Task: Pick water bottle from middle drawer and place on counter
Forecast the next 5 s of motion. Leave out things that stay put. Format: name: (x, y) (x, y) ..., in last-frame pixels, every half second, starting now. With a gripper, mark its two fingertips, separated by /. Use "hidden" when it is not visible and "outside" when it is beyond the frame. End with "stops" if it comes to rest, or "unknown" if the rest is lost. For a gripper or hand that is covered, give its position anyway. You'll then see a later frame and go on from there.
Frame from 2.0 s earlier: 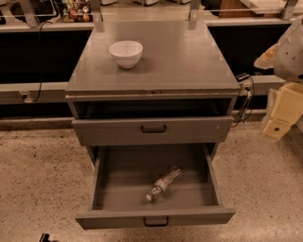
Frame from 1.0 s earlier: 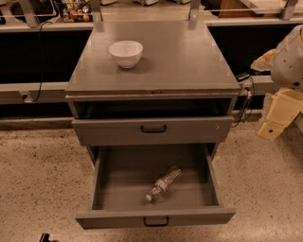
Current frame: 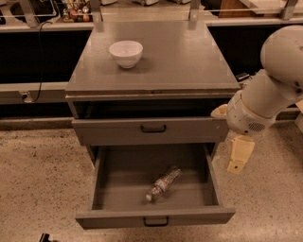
robot gripper with yellow fingers: (211, 114)/(232, 172) (206, 120)/(228, 177) (199, 132)/(223, 187) (192, 126)/(212, 181) (175, 125)/(194, 177) (163, 126)/(182, 176) (166, 130)/(184, 180) (170, 146)/(188, 192) (168, 152)/(189, 196) (163, 157)/(188, 197) (153, 165)/(185, 196)

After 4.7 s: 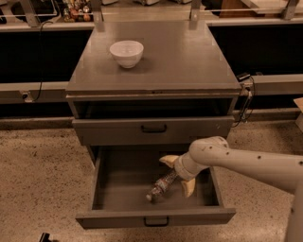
clear plastic water bottle: (164, 183) (164, 183) (164, 183) (164, 184) (166, 185) (168, 180) (171, 176) (170, 174) (171, 170) (178, 148) (184, 126)
robot gripper with yellow fingers: (160, 160)/(187, 197) (150, 168)/(183, 196) (147, 172)/(183, 195) (149, 175)/(180, 195) (157, 181)/(173, 193) (160, 177)/(173, 190) (162, 173)/(174, 186) (162, 171)/(174, 185) (163, 167)/(175, 182) (168, 144)/(180, 160) (173, 121)/(186, 138)

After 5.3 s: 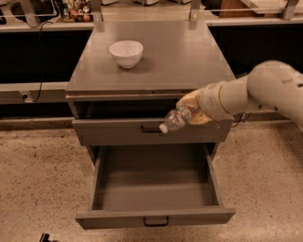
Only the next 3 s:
clear plastic water bottle: (188, 112) (190, 85) (188, 67) (180, 72) (177, 73) (173, 71) (169, 66)
robot gripper with yellow fingers: (177, 105)/(189, 123) (179, 77)/(190, 98) (178, 59)/(187, 80) (171, 65)/(180, 85) (167, 64)/(177, 87) (163, 54)/(181, 92) (165, 52)/(190, 102)

